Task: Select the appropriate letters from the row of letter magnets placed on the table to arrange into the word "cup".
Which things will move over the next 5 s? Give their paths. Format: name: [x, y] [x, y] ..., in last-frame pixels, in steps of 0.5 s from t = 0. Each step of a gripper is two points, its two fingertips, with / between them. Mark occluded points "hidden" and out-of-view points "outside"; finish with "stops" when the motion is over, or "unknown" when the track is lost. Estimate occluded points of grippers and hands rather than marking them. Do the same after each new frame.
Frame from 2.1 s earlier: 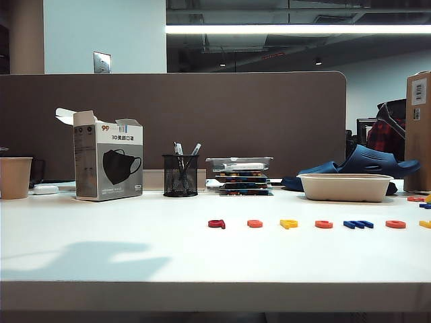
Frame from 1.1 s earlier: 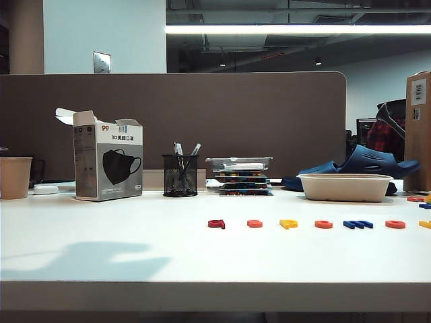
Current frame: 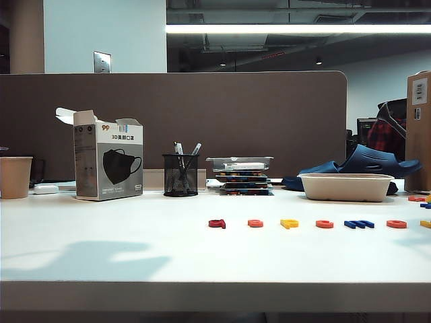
robot's right gripper: outside [312, 51]/[317, 54] [312, 117]/[330, 121] [307, 165]/[330, 167] [316, 200]/[341, 201] [311, 208]/[334, 208] [309, 218]/[333, 219] [307, 223]/[330, 223] [309, 224]/[332, 224] [312, 224]/[331, 224] [316, 224]/[328, 224]

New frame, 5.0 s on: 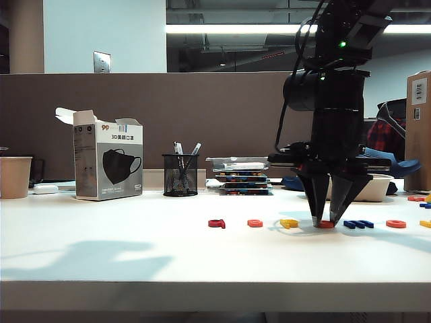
red letter c magnet: [325, 224] [325, 224] [320, 209] [315, 177] [320, 127] [308, 111] [272, 165] [275, 222] [275, 249] stops
robot's right gripper: [316, 224]/[328, 224] [316, 224]/[328, 224] [314, 221]/[327, 221] [304, 178]/[317, 179] [313, 117]/[327, 119] [294, 100]/[309, 102] [252, 158]/[268, 160] [263, 223]/[280, 224] [265, 245]/[283, 246] [262, 245]/[288, 246] [245, 242]/[302, 245]

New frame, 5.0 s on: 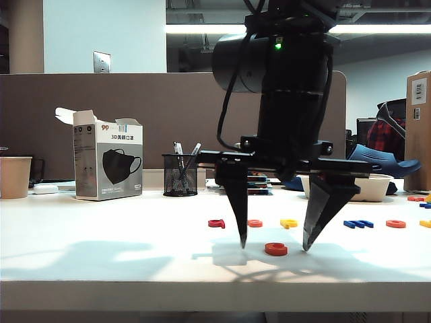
robot's right gripper: [244, 241]/[303, 244] [239, 180]/[288, 181] [269, 130]/[313, 130] [309, 112]/[351, 106] [354, 110]/[395, 106] [387, 116]/[427, 119] [399, 172]/outside [414, 201]/outside [414, 216]/outside [412, 225]/outside [419, 225]/outside

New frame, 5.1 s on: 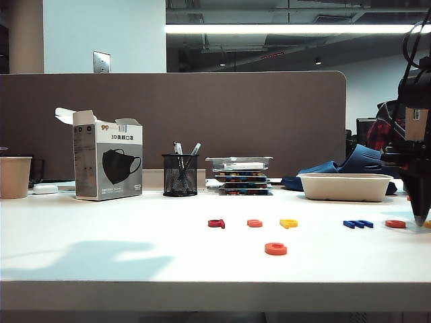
yellow letter u magnet: [429, 224] [429, 224] [429, 224] [429, 224] [429, 224] [430, 224] [430, 224] [425, 206] [416, 178] [390, 160] [346, 189]
robot's right gripper: [420, 225]/outside [419, 224]/outside [422, 225]/outside [420, 225]/outside [423, 226]/outside [425, 226]/outside [425, 226]/outside [421, 214]/outside [412, 178]/[426, 179] [382, 148]/[397, 150] [333, 185]/[350, 188]

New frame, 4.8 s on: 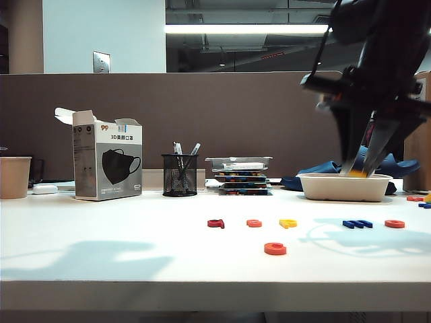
yellow letter u magnet: [356, 174] [328, 220] [336, 237] [325, 232] [330, 244] [327, 249] [319, 250] stops
robot's right gripper: [344, 170]/[361, 173] [316, 216]/[334, 219] [324, 235]/[343, 239] [313, 228]/[331, 233] [318, 243]/[337, 247] [318, 245]/[338, 248] [311, 247]/[330, 251] [299, 244]/[335, 250] [299, 241]/[336, 247] [269, 167]/[300, 173] [282, 124]/[312, 128]

